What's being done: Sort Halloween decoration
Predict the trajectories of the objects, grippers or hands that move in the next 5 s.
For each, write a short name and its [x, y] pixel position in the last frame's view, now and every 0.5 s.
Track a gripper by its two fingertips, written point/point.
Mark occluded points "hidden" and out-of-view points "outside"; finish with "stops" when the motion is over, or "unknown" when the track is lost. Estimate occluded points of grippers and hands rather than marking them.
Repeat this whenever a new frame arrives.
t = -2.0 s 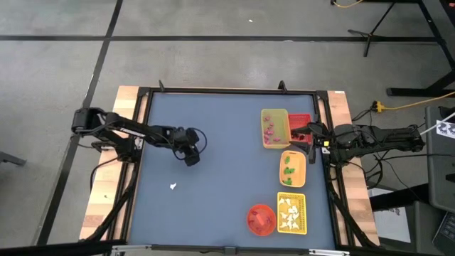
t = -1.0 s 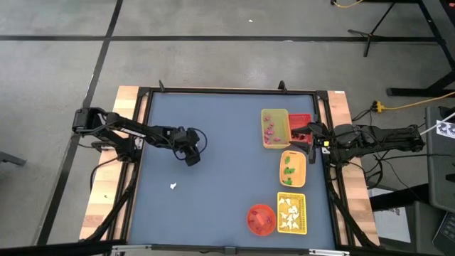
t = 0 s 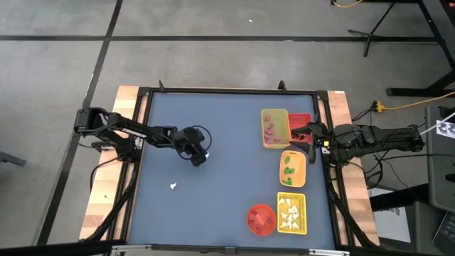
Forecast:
small white ghost figure: [206, 154] hidden hidden hidden hidden hidden hidden [250, 165] [283, 191] [288, 205] [287, 214]
robot's left gripper: [206, 152]/[208, 154] [207, 151]/[209, 156] [208, 152]/[211, 158] [206, 153]/[208, 159] [207, 156]/[208, 158] [208, 156]/[209, 158] [220, 156]/[221, 157] [252, 163]/[252, 165] [288, 193]/[288, 196] [292, 202]/[292, 206] [292, 198]/[292, 208]

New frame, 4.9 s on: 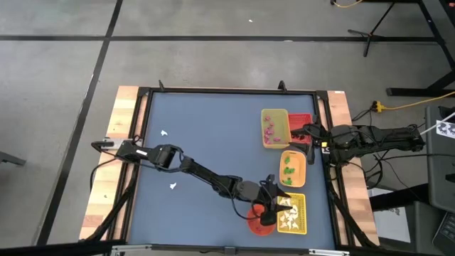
robot's left gripper: [292, 199]/[292, 209] [286, 190]/[287, 200] [224, 175]/[225, 184] [186, 182]/[188, 191] [175, 181]/[178, 189] [172, 183]/[176, 190] [170, 183]/[174, 189] [172, 184]/[174, 187] [184, 189]/[185, 191] [191, 191]/[192, 193] [182, 187]/[185, 193]

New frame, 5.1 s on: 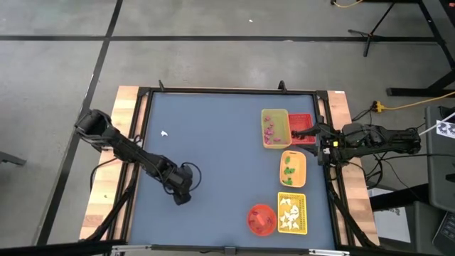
robot's left gripper: [181, 187]/[184, 194] [181, 187]/[184, 194] [184, 188]/[185, 192] [187, 187]/[189, 193] [187, 186]/[190, 192] [187, 187]/[189, 191] [188, 188]/[188, 190] [188, 190]/[188, 190] [191, 188]/[192, 190] [183, 180]/[186, 186] [179, 182]/[183, 186]

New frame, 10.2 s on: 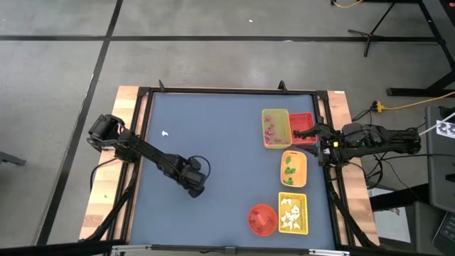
small white ghost figure: hidden hidden hidden [238, 183] [225, 191] [225, 191] hidden hidden hidden hidden hidden
robot's left gripper: [188, 182]/[189, 184] [203, 191]/[204, 192] [238, 176]/[239, 178] [264, 178]/[265, 180] [284, 184]/[284, 187] [260, 183]/[260, 193] [225, 186]/[229, 194] [226, 188]/[230, 196] [224, 188]/[228, 196] stops

